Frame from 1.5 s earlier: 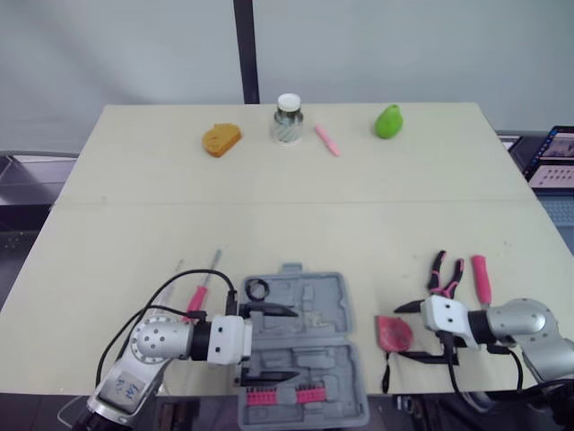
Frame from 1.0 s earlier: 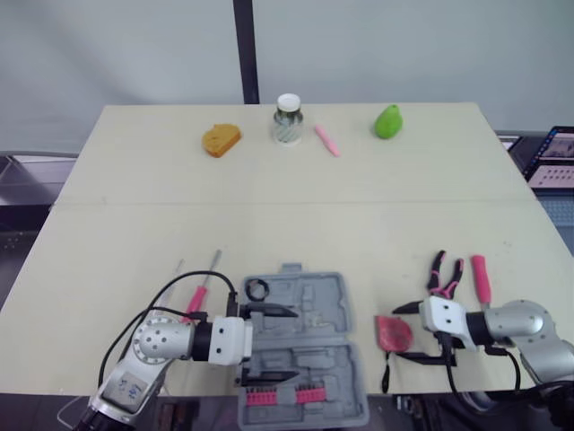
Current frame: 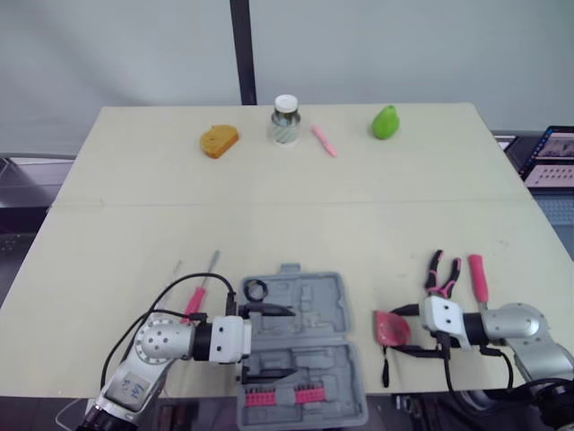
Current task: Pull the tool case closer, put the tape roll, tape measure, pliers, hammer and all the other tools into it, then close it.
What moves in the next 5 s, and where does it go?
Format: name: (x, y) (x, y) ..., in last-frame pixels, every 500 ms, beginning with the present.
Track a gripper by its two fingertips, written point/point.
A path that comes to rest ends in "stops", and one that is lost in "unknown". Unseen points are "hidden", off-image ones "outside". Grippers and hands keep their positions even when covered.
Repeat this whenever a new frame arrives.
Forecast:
pink tape measure: (391, 330) (370, 311) (348, 292) (334, 288) (327, 287) (321, 290) (318, 289) stops
left gripper: (295, 314)/(297, 370) (282, 304)/(292, 356) (268, 295)/(288, 341) (268, 291)/(288, 337) stops
right gripper: (388, 312)/(390, 347) (366, 293)/(370, 327) (344, 273)/(350, 308) (331, 271)/(336, 303) (324, 271)/(330, 302) (319, 275)/(326, 306) (316, 274)/(322, 305) (316, 273)/(321, 304) (311, 267)/(318, 304) (304, 257)/(308, 288) (309, 264)/(313, 281)

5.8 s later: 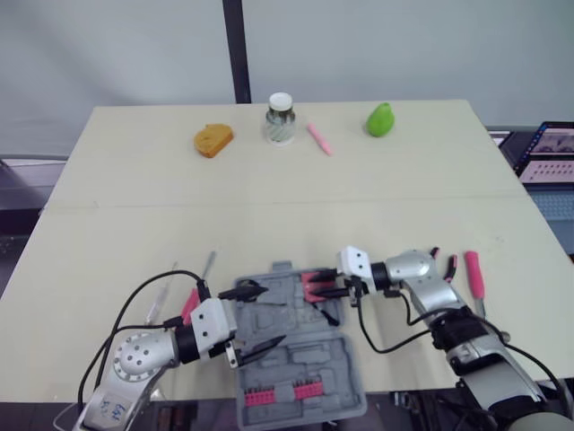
left gripper: (269, 289)/(286, 336) (192, 287)/(218, 321) (114, 286)/(151, 306) (30, 306)/(76, 316) (39, 299)/(84, 311) (128, 289)/(161, 314) (236, 277)/(254, 319) (306, 269)/(315, 322) (319, 268)/(327, 322) (325, 272)/(333, 326) (325, 270)/(334, 324)
right gripper: (308, 279)/(309, 293) (371, 266)/(363, 284) (435, 253)/(417, 275) (506, 268)/(480, 283) (511, 259)/(484, 272) (487, 266)/(462, 276) (455, 278)/(434, 282) (436, 289)/(414, 289) (436, 298)/(407, 295) (436, 299)/(408, 295) (437, 296)/(413, 290)

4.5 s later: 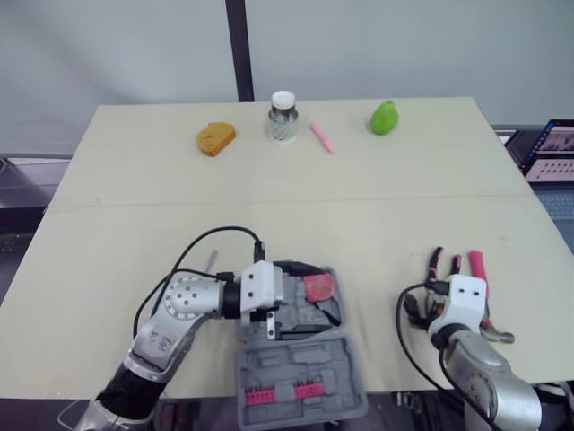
pink and black pliers: (441, 282) (440, 281) (431, 266) (397, 231) (305, 258) (277, 298) (273, 310) (275, 313) (275, 317) (273, 321) (272, 322)
left gripper: (325, 272)/(333, 326) (325, 270)/(334, 324) (319, 267)/(331, 320) (274, 262)/(290, 307) (218, 288)/(242, 329) (205, 315)/(233, 357) stops
right gripper: (436, 299)/(408, 295) (437, 296)/(413, 290) (436, 284)/(423, 283) (412, 245)/(403, 254) (335, 257)/(331, 272) (307, 290)/(305, 302) (302, 303)/(301, 313) (302, 306)/(301, 315) (301, 309)/(301, 318) (300, 312)/(300, 322) (289, 316)/(289, 325)

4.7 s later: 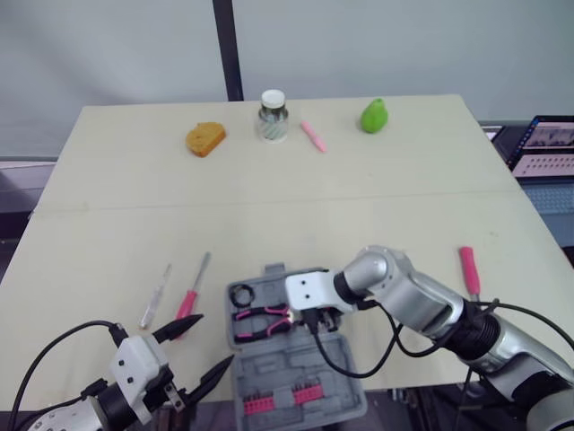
left gripper: (204, 315)/(235, 354) (204, 320)/(233, 360) (204, 325)/(232, 366) (204, 326)/(231, 369) (204, 325)/(232, 368) (205, 324)/(232, 367) (206, 323)/(233, 366) (206, 321)/(233, 363) (151, 315)/(184, 345) (95, 313)/(131, 328) (142, 329)/(165, 339)
right gripper: (299, 312)/(299, 323) (283, 318)/(283, 327) (267, 324)/(268, 330) (261, 327)/(263, 332) (262, 328)/(264, 333) (260, 329)/(262, 334) (258, 331)/(260, 335) (260, 331)/(262, 335) (339, 298)/(339, 303) (420, 268)/(418, 272) (392, 290)/(390, 295)

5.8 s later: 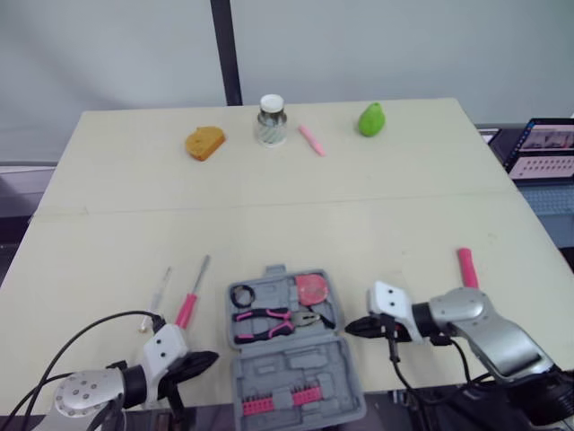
pink tape measure: (311, 289) (316, 284) (320, 279) (325, 273) (327, 267) (326, 260) (326, 257) (325, 255) stops
pink and black pliers: (274, 323) (277, 316) (281, 308) (286, 298) (288, 291) (289, 285) (288, 282) stops
grey tool case: (291, 350) (294, 343) (296, 335) (298, 325) (299, 317) (301, 308) (300, 305) stops
black tape roll: (242, 296) (247, 288) (252, 280) (258, 272) (261, 265) (262, 259) (262, 256) (261, 254) (261, 254) (260, 254) (257, 256)
left gripper: (217, 354)/(219, 356) (228, 342)/(230, 345) (240, 331)/(242, 334) (249, 318)/(251, 321) (253, 309)/(254, 312) (255, 303)/(257, 305) (254, 300)/(256, 302) (254, 297)/(256, 300) (254, 296)/(256, 299) (248, 296)/(250, 299) (200, 291)/(209, 296)
right gripper: (346, 327)/(345, 330) (344, 324)/(344, 327) (343, 321)/(342, 324) (342, 315)/(341, 318) (344, 308)/(343, 311) (344, 299)/(343, 302) (343, 296)/(342, 299) (342, 294)/(341, 296) (342, 294)/(341, 296) (346, 292)/(346, 295) (387, 277)/(382, 282)

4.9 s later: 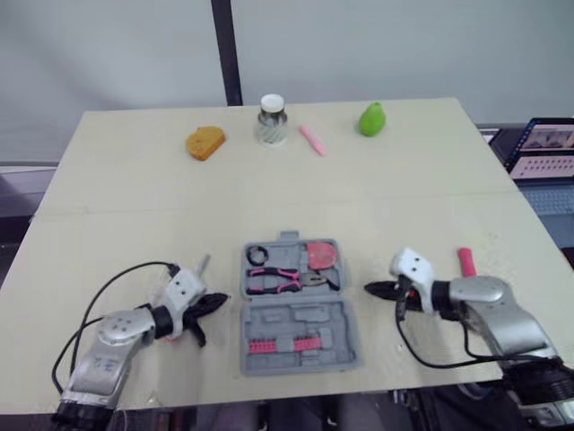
left gripper: (226, 295)/(229, 297) (96, 278)/(129, 293) (46, 308)/(86, 320) (52, 295)/(93, 308) (96, 301)/(137, 310) (126, 292)/(164, 303) (131, 295)/(154, 300) (137, 297)/(159, 302) (142, 300)/(164, 304) (145, 298)/(164, 301) (147, 295)/(164, 298)
right gripper: (365, 286)/(364, 288) (476, 243)/(455, 259) (532, 286)/(504, 298) (468, 238)/(448, 261) (309, 230)/(313, 277) (295, 228)/(299, 274) (294, 227)/(297, 273) stops

